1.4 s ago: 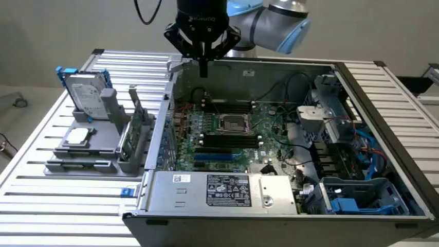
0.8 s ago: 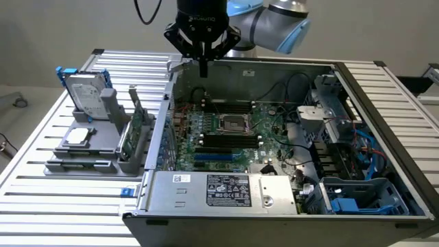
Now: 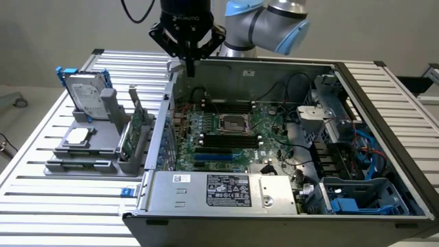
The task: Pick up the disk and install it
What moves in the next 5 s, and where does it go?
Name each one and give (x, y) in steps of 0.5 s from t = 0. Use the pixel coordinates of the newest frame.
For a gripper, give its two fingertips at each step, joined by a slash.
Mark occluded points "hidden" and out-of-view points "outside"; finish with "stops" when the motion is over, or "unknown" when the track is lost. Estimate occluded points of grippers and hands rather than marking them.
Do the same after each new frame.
gripper: (193, 75)/(192, 75) (181, 74)/(180, 74) (170, 74)/(169, 74) (159, 74)/(159, 74) (148, 74)/(148, 74) (138, 74)/(137, 74) (127, 72)/(127, 72) (117, 71)/(117, 71) (108, 68)/(108, 68) (100, 66)/(100, 66) (92, 64)/(92, 64)

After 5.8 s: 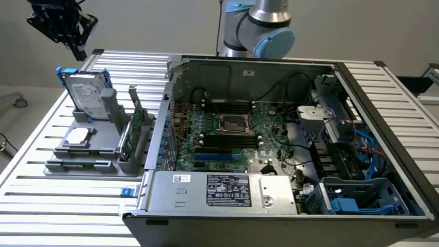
gripper: (83, 59)/(83, 59) (78, 56)/(78, 56) (74, 54)/(74, 54) (73, 54)/(73, 54) stops

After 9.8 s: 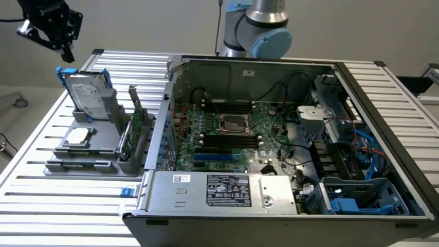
gripper: (69, 61)/(69, 61) (69, 61)/(69, 62) (70, 62)/(69, 62) (70, 63)/(69, 63) (70, 63)/(70, 63) (70, 64)/(70, 64) (70, 64)/(70, 64) (70, 63)/(68, 65) (71, 60)/(65, 68) (71, 60)/(65, 71) (71, 63)/(65, 74)

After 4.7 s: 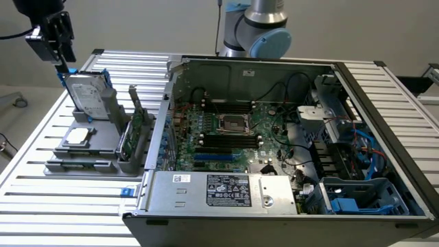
gripper: (71, 62)/(65, 72) (71, 65)/(65, 75) (72, 67)/(66, 77) (74, 68)/(68, 78) (75, 70)/(69, 81) (76, 73)/(71, 84) (77, 76)/(72, 87) (78, 79)/(73, 90) stops

